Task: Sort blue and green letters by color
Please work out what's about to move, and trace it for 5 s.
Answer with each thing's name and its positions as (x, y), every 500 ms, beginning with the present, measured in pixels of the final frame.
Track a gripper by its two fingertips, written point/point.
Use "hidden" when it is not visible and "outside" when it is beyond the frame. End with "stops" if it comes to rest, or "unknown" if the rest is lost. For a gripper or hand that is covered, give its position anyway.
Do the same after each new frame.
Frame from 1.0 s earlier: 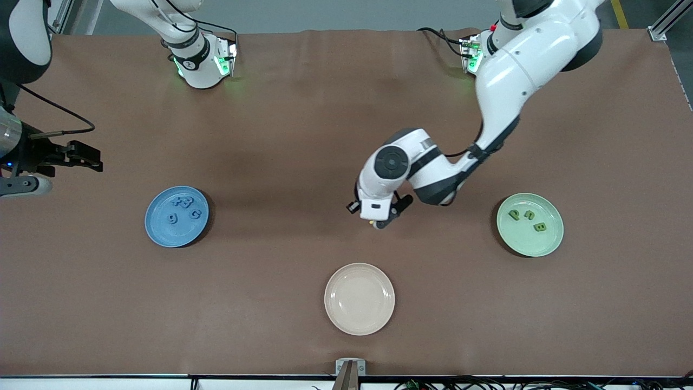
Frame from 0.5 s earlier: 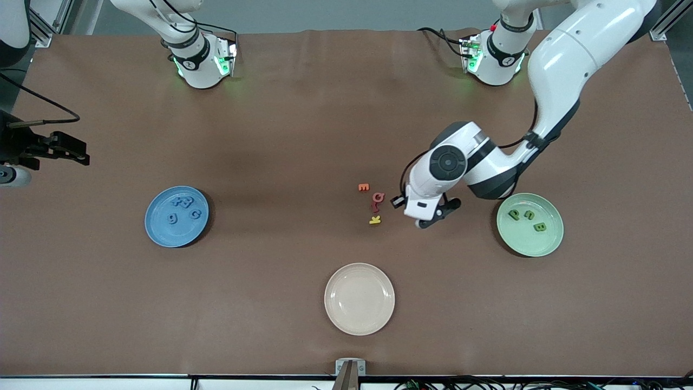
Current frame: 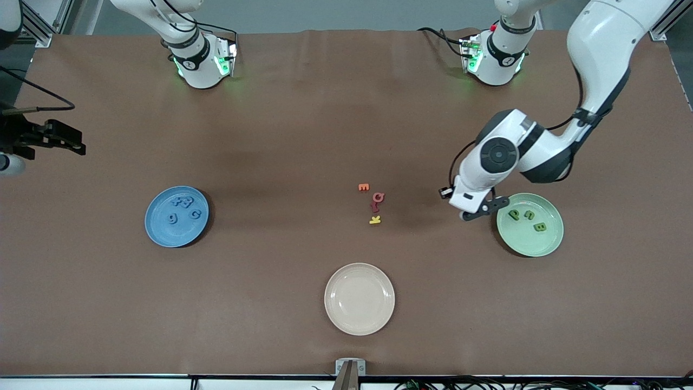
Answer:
robot's left gripper: (451, 195)/(460, 191) (493, 197)/(503, 194) (525, 202)/(535, 200) (540, 207)/(551, 205) (539, 211)/(550, 210) (534, 212)/(559, 210) (534, 214)/(564, 211) (541, 213)/(572, 212) (541, 212)/(570, 214) (571, 192)/(605, 193) (608, 175)/(647, 173)
robot's right gripper: (37, 155)/(84, 151) (37, 139)/(84, 134) (39, 132)/(85, 127) (39, 130)/(85, 125) (41, 131)/(87, 125) stops

